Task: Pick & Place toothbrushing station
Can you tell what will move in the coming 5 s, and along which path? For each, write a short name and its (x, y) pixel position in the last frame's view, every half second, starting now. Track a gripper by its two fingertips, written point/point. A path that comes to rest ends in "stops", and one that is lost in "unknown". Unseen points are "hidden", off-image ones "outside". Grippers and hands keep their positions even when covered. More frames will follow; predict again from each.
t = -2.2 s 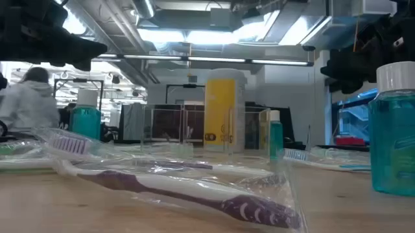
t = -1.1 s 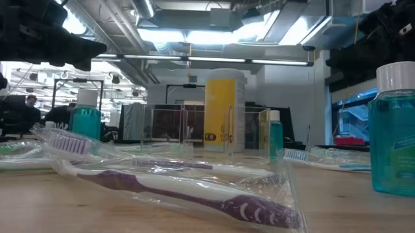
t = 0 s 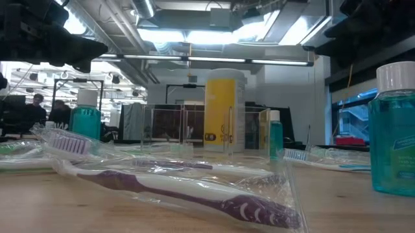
robot's right gripper: (324, 37)/(314, 53) (304, 50)/(300, 65) (288, 61)/(290, 75) (268, 67)/(274, 79) (262, 88)/(273, 98) (262, 100)/(275, 108) (265, 106)/(278, 113) (263, 122)/(277, 127) (266, 126)/(276, 129) (269, 127)/(274, 128) (269, 127)/(274, 128)

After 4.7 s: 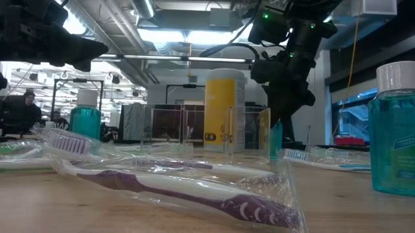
small blue mouthwash bottle: (276, 135) (274, 129) (257, 72) (236, 56) (218, 63) (211, 83) (217, 102) (221, 114) (222, 116) (221, 126) (220, 129)
clear plastic organizer: (206, 133) (206, 133) (206, 133) (206, 133) (206, 133) (206, 133) (212, 133) (216, 133) stops
robot's right gripper: (269, 127)/(274, 128) (267, 120)/(271, 122) (253, 64)/(257, 66) (235, 31)/(237, 37) (212, 52)/(216, 58) (208, 73)/(214, 78) (217, 97)/(224, 100) (217, 102)/(224, 105) (218, 106)/(223, 108) (218, 119)/(220, 120) (219, 121)/(222, 122)

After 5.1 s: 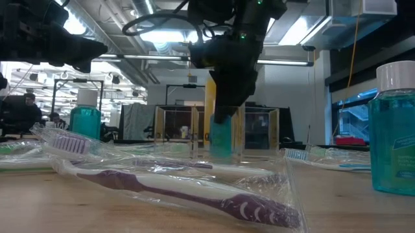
small blue mouthwash bottle: (220, 129) (222, 129) (217, 129) (211, 128) stops
robot's left gripper: (107, 50)/(105, 48) (107, 50)/(105, 48) (107, 50)/(105, 48) (107, 50)/(105, 48) (107, 50)/(105, 48) (108, 48)/(106, 47) (110, 50)/(107, 48) (113, 54)/(112, 53) stops
robot's right gripper: (219, 121)/(223, 122) (217, 120)/(223, 122) (203, 85)/(209, 91) (210, 80)/(216, 86) (270, 61)/(272, 66) (286, 43)/(285, 47) (355, 49)/(354, 51) (370, 74)/(370, 77) (372, 95)/(374, 97) (378, 118)/(379, 121) (382, 141)/(383, 141)

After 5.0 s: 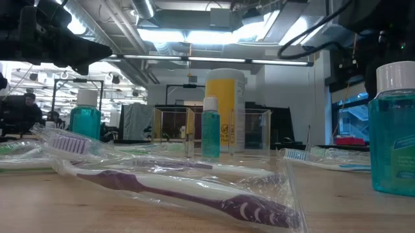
wrapped blue toothbrush: (359, 156) (359, 156) (359, 156) (356, 150) (347, 119) (334, 73) (284, 33) (248, 9) (235, 5) (233, 6) (231, 8)
robot's left gripper: (112, 53)/(110, 51) (112, 53)/(110, 50) (111, 53)/(109, 51) (111, 55)/(109, 53) (111, 58)/(109, 56) (111, 29)/(105, 20) outside outside outside outside outside
robot's right gripper: (382, 141)/(383, 141) (388, 163)/(387, 159) (394, 172)/(393, 169) (389, 169)/(388, 169) (356, 121)/(356, 120) (317, 78)/(317, 78) (264, 32)/(264, 32) outside outside stops

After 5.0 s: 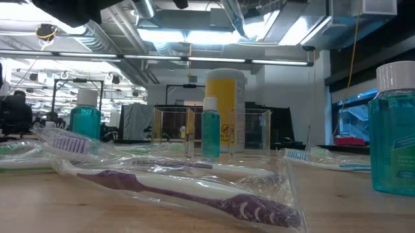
wrapped blue toothbrush: (231, 8) (230, 9) (217, 22) (196, 44) (174, 65) (177, 74) (180, 97) (180, 106) (180, 107) (181, 106) (182, 102)
robot's left gripper: outside outside outside (199, 0)/outside (185, 39)/(185, 39) (188, 48)/(189, 48) (194, 71)/(194, 70) (196, 83)/(196, 82) (196, 84)/(197, 80) (195, 85)/(198, 76) (195, 79)/(197, 68)
robot's right gripper: outside outside outside outside outside/(252, 1) outside/(251, 5) stops

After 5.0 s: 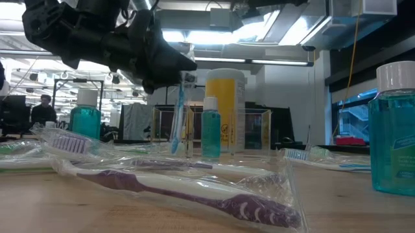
robot's left gripper: (195, 79)/(197, 68) (195, 78)/(196, 67) (192, 77)/(193, 67) (183, 63)/(182, 51) (142, 56)/(128, 46) (92, 42)/(58, 23) (76, 69)/(42, 51) (85, 89)/(58, 78) (98, 105)/(78, 98) (99, 124)/(79, 120) (101, 126)/(89, 125)

